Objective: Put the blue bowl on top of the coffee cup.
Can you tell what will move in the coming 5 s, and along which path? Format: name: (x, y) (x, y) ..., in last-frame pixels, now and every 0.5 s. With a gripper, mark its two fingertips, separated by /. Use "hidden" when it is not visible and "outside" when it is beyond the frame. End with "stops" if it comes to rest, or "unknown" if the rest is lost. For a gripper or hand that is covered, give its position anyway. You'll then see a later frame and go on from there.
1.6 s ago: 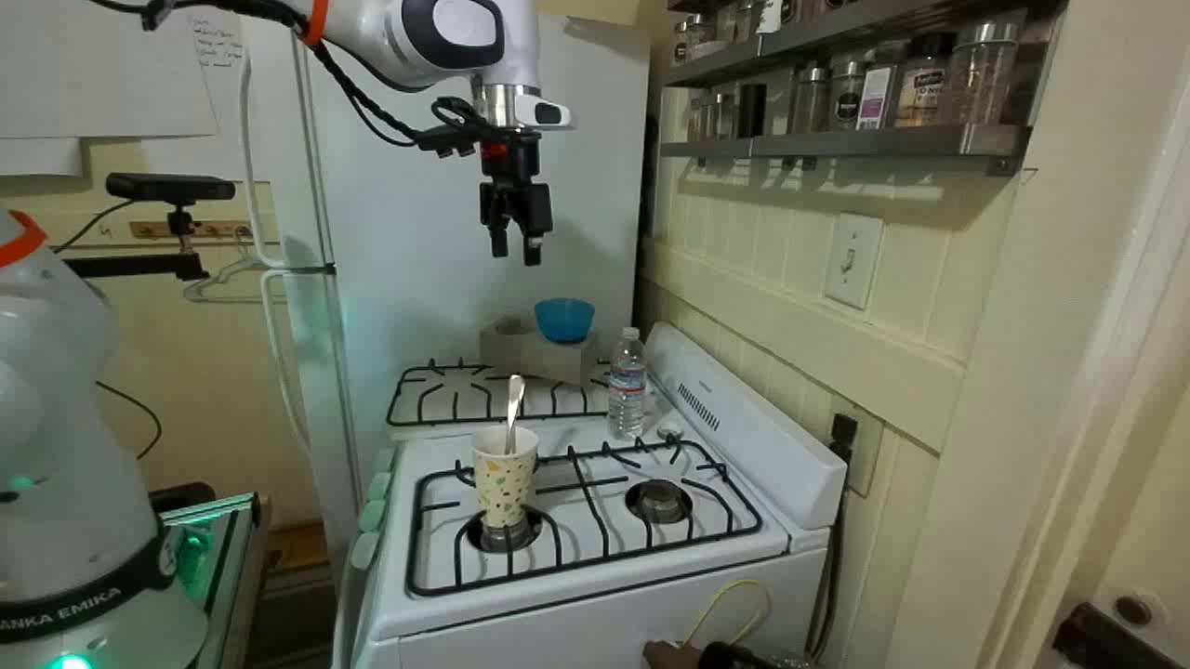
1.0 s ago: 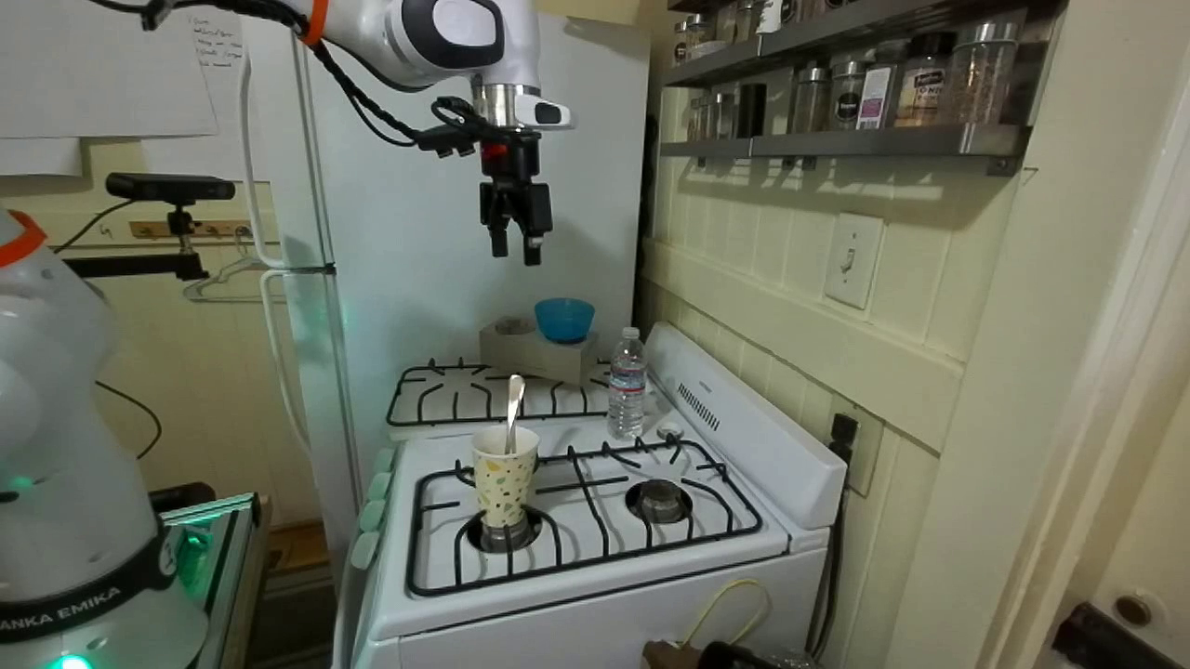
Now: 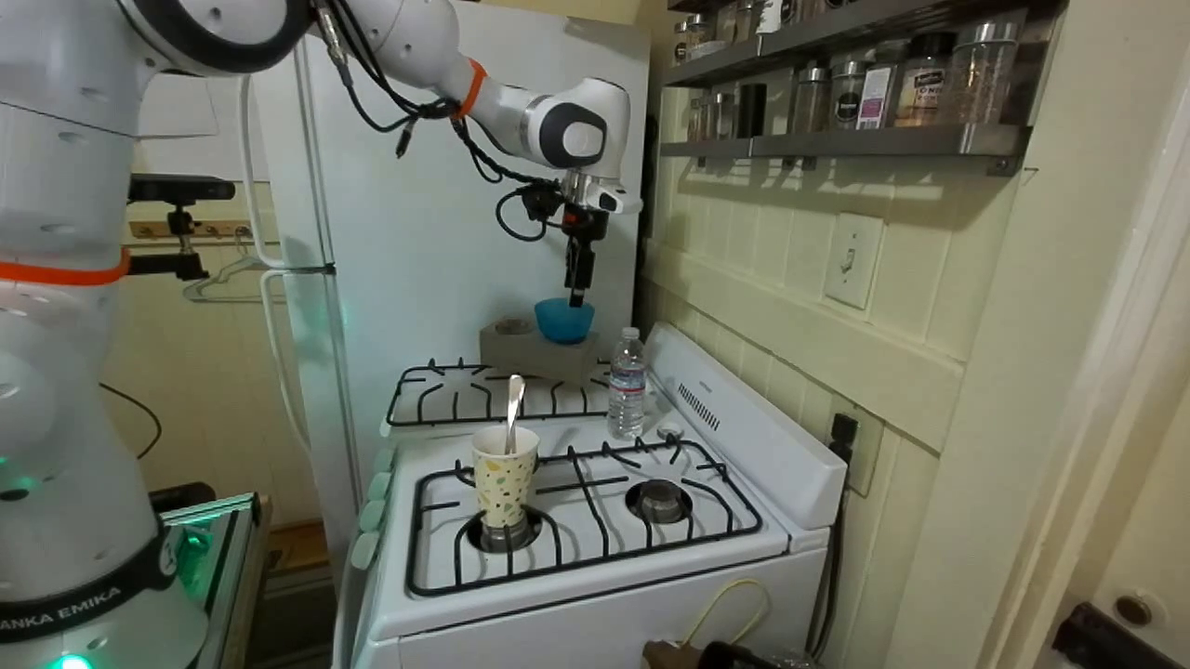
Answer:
blue bowl: (563, 320) (563, 310) (563, 300) (559, 281) (542, 243) (528, 253) (493, 261) (481, 269) (463, 338) stops
gripper: (576, 307)/(570, 289) (571, 327)/(571, 312) (572, 332)/(572, 329) (560, 291)/(560, 290) (541, 259)/(541, 258) (514, 282)/(515, 280) (483, 283)/(484, 282) (471, 294)/(472, 292) (422, 355)/(424, 354) (428, 350)/(430, 349) (433, 345)/(435, 344)

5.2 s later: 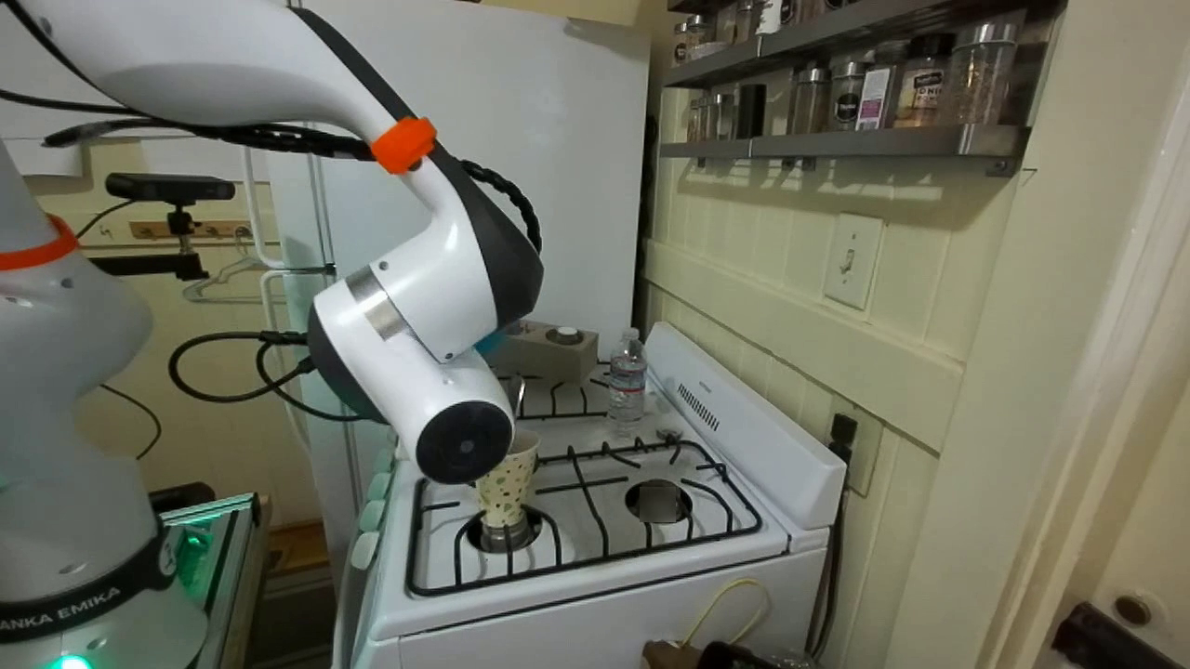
blue bowl: (472, 329) (457, 340) (457, 356) (448, 377) (438, 393) (433, 404) (474, 388) (482, 371) hidden (489, 418) (492, 417)
gripper: (423, 340)/(425, 339) (414, 355)/(416, 354) (417, 377)/(420, 376) (413, 396)/(415, 395) (399, 417)/(401, 415) (405, 423)/(407, 422) (429, 420)/(431, 418) (440, 386)/(442, 385) (430, 418)/(433, 418) (433, 422)/(436, 421) (417, 409)/(459, 404)

